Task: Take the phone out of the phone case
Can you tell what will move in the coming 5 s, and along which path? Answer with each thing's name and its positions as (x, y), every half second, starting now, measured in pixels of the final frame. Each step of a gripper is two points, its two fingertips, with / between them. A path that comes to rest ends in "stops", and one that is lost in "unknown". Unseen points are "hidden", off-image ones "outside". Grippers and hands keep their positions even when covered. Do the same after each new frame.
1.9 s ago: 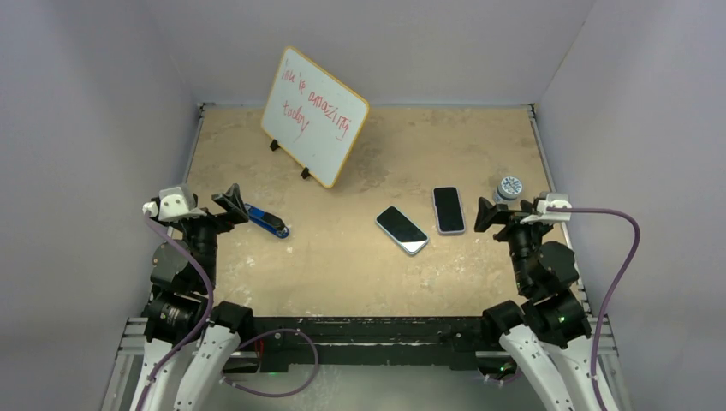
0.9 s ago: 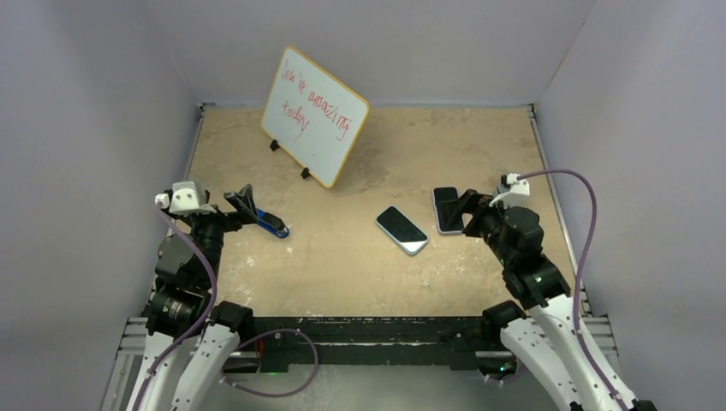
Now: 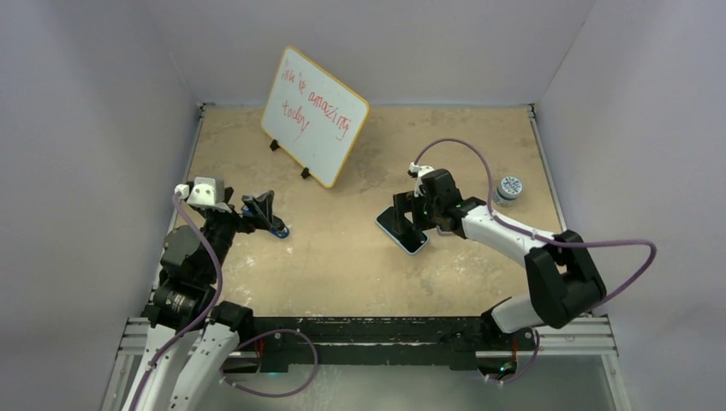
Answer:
black phone: (402, 229) (400, 230) (388, 234) (386, 234) (374, 234) (366, 237) (364, 237) (363, 237) (359, 238) (354, 238) (338, 224)
light blue phone case: (402, 230) (400, 232) (388, 235) (386, 235) (374, 235) (366, 238) (364, 238) (363, 239) (359, 239) (354, 238) (338, 224)
robot's left gripper: (233, 186)/(272, 190) (239, 184)/(277, 191) (263, 187)/(296, 195) (291, 204)/(317, 205) (319, 219)/(341, 217) (327, 224)/(347, 216) (333, 234)/(350, 224) (345, 233)/(355, 227) (355, 226)/(358, 225) (350, 227)/(352, 225) (332, 212)/(334, 211)
robot's right gripper: (394, 227)/(421, 220) (388, 239)/(414, 227) (380, 246)/(403, 231) (378, 245)/(399, 234) (365, 244)/(385, 234) (358, 246)/(377, 240) (355, 246)/(375, 240) (354, 246)/(373, 240) (353, 245)/(372, 239) (352, 245)/(370, 238) (364, 231)/(386, 222)

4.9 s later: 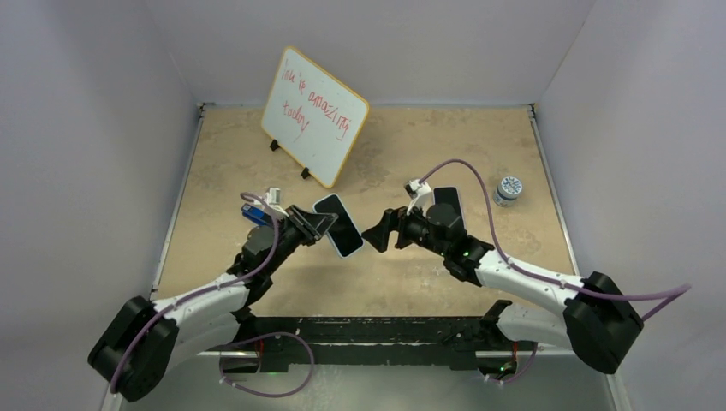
black phone: (338, 225) (338, 222) (341, 209) (337, 201) (335, 199) (334, 198) (334, 197) (336, 198) (338, 200) (341, 206) (345, 213)
light blue phone case: (338, 225) (338, 222) (341, 209) (337, 201) (335, 199) (334, 198) (334, 197) (336, 198) (338, 200) (341, 206) (345, 213)
robot's left gripper: (333, 215)/(336, 214) (331, 210)/(333, 209) (336, 199)/(337, 197) (329, 190)/(330, 188) (325, 190)/(325, 188) (327, 189)/(327, 187) (327, 189)/(327, 188) (330, 188)/(330, 186) (332, 189)/(333, 189) (333, 194)/(333, 194) (343, 203)/(344, 204)
robot's right gripper: (363, 233)/(385, 223) (370, 231)/(390, 220) (358, 229)/(372, 218) (353, 231)/(363, 220) (345, 226)/(350, 217) (342, 225)/(345, 218) (341, 226)/(342, 224) (344, 227)/(345, 223) (345, 233)/(347, 229) (347, 238)/(349, 234) (360, 246)/(367, 227)

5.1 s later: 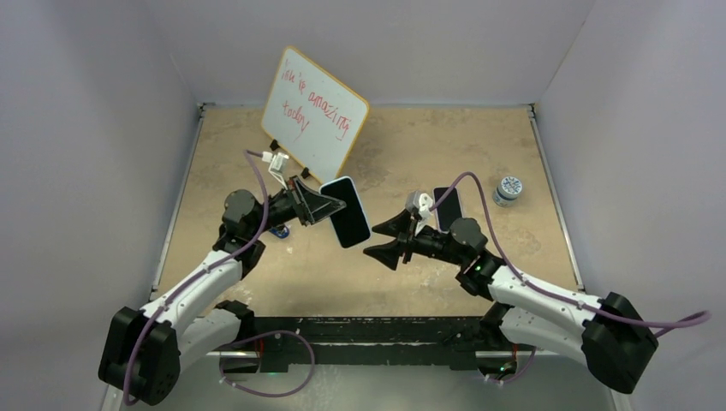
black phone: (345, 212) (346, 222) (345, 226) (347, 225) (348, 224) (347, 221) (342, 226) (333, 218) stops
light blue phone case: (345, 212) (346, 222) (345, 226) (347, 225) (348, 224) (347, 221) (342, 226) (332, 218) stops
robot's left gripper: (343, 201)/(344, 202) (347, 211)/(348, 213) (347, 215)/(348, 218) (350, 214)/(351, 216) (354, 212)/(354, 213) (351, 209)/(352, 211) (341, 213)/(343, 214) (327, 205)/(329, 204) stops
robot's right gripper: (364, 249)/(371, 229) (362, 259)/(365, 239) (355, 255)/(355, 248) (356, 256)/(356, 250) (355, 254)/(354, 248) (352, 249)/(352, 248) (358, 246)/(365, 228) (344, 241)/(362, 225) (329, 248)/(354, 230) stops

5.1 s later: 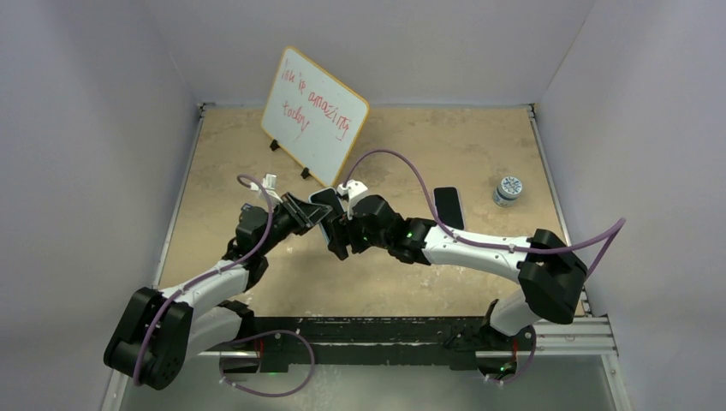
black phone: (330, 218) (329, 221) (333, 226) (343, 232) stops
light blue phone case: (329, 219) (328, 222) (332, 227) (342, 233) (342, 240) stops
robot's left gripper: (329, 208)/(330, 207) (328, 214)/(329, 212) (331, 218)/(333, 217) (334, 229)/(340, 225) (332, 234)/(340, 231) (327, 241)/(334, 237) (332, 247)/(337, 243) (332, 243)/(337, 238) (336, 245)/(339, 242) stops
robot's right gripper: (331, 246)/(352, 232) (331, 249)/(351, 235) (334, 253)/(354, 240) (346, 252)/(364, 245) stops

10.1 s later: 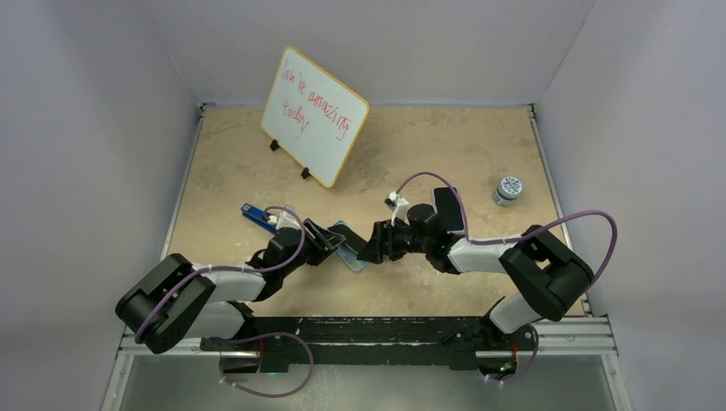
black phone: (351, 241) (351, 239) (345, 231) (328, 228) (311, 236) (310, 240) (319, 240) (338, 236) (343, 235) (347, 235) (352, 234)
light blue phone case: (347, 246) (347, 246) (347, 246) (348, 245) (348, 245) (352, 241) (366, 231) (411, 212) stops
robot's left gripper: (337, 245)/(344, 237) (345, 238)/(346, 236) (340, 231)/(342, 229) (316, 224)/(317, 223) (303, 235)/(304, 234) (301, 239)/(302, 239) (313, 239)/(315, 238) (332, 232)/(333, 232) (344, 229)/(345, 228) (337, 235)/(343, 232) (338, 229)/(351, 223)
robot's right gripper: (359, 254)/(373, 250) (356, 258)/(372, 251) (353, 254)/(369, 245) (349, 242)/(367, 229) (355, 236)/(371, 224) (353, 236)/(362, 230) (377, 221)/(377, 221) (422, 205)/(422, 205) (415, 208)/(427, 204) (411, 204)/(439, 199) (412, 197)/(443, 195)

